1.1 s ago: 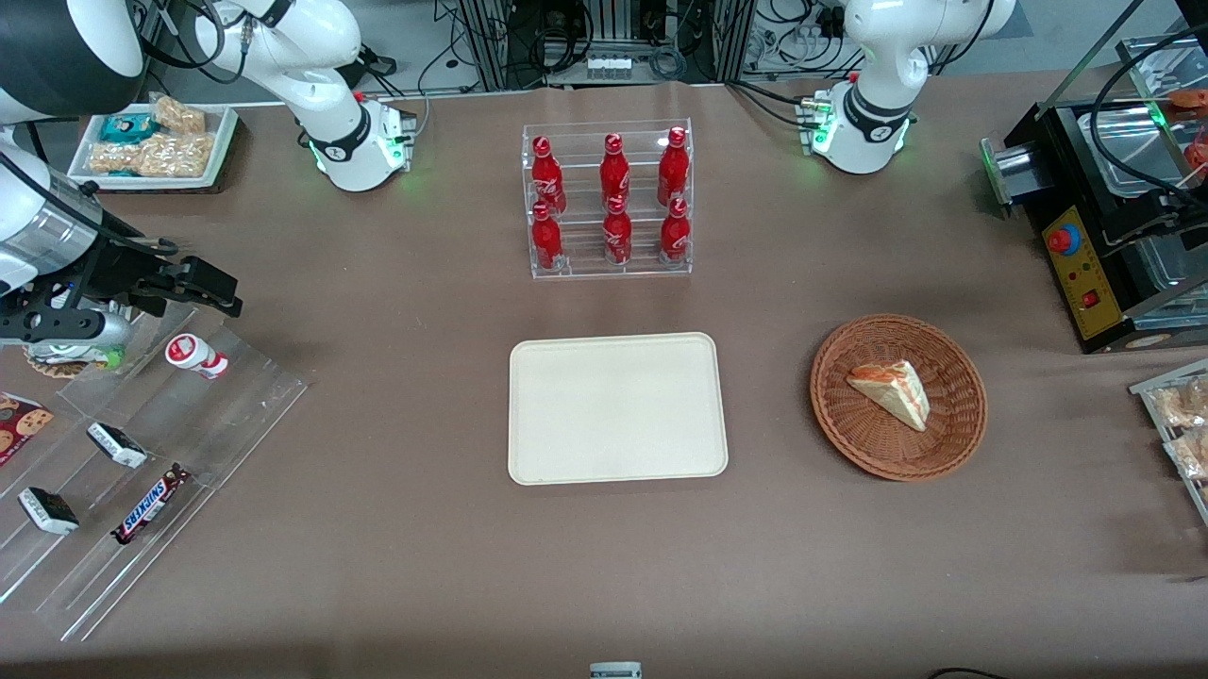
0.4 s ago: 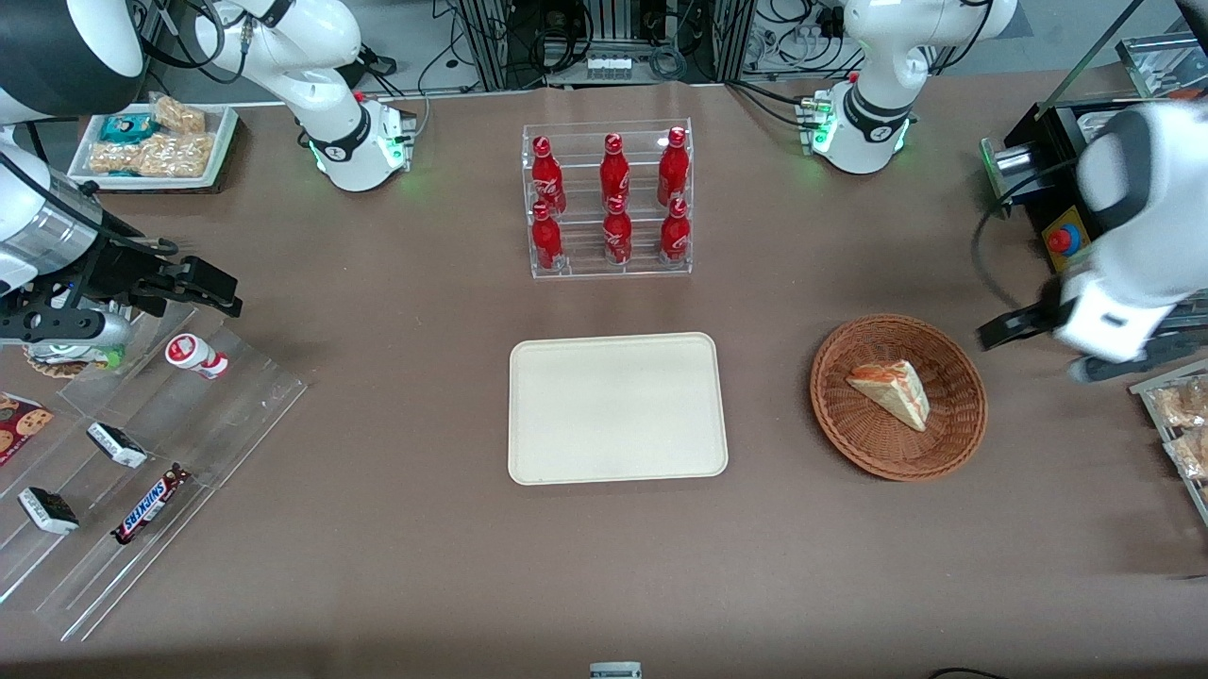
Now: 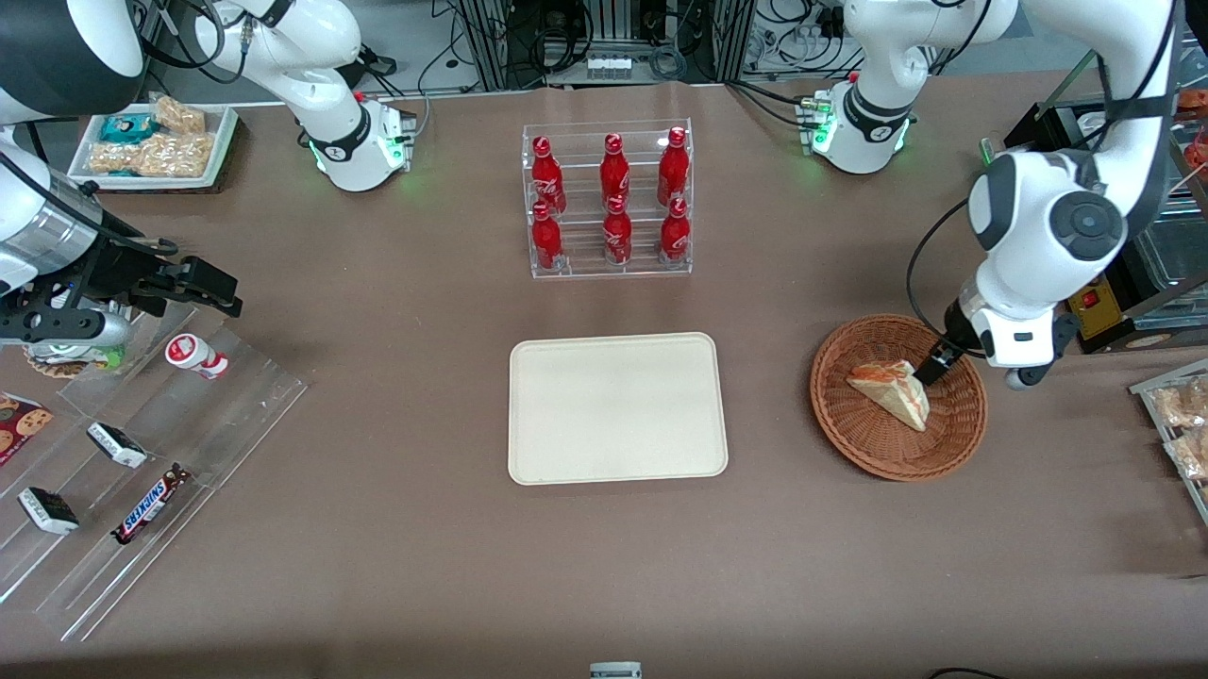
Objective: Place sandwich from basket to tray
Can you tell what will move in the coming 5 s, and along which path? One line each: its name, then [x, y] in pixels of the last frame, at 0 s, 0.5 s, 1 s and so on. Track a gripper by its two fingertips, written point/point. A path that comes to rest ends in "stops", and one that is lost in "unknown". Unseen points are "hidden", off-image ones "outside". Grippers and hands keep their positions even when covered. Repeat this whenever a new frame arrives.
triangular sandwich: [893, 392] [893, 392] [890, 391] [845, 386] [693, 388] [628, 405] stops
gripper: [922, 376]/[953, 337] [898, 395]/[921, 354] [880, 392]/[897, 369] [847, 363]/[855, 357] [671, 349]/[679, 347] [620, 382]/[629, 382] [594, 389]/[638, 384] [741, 398]/[798, 360] [975, 339]/[1040, 302] [1033, 277]/[1106, 268] [1044, 281]/[1125, 277]

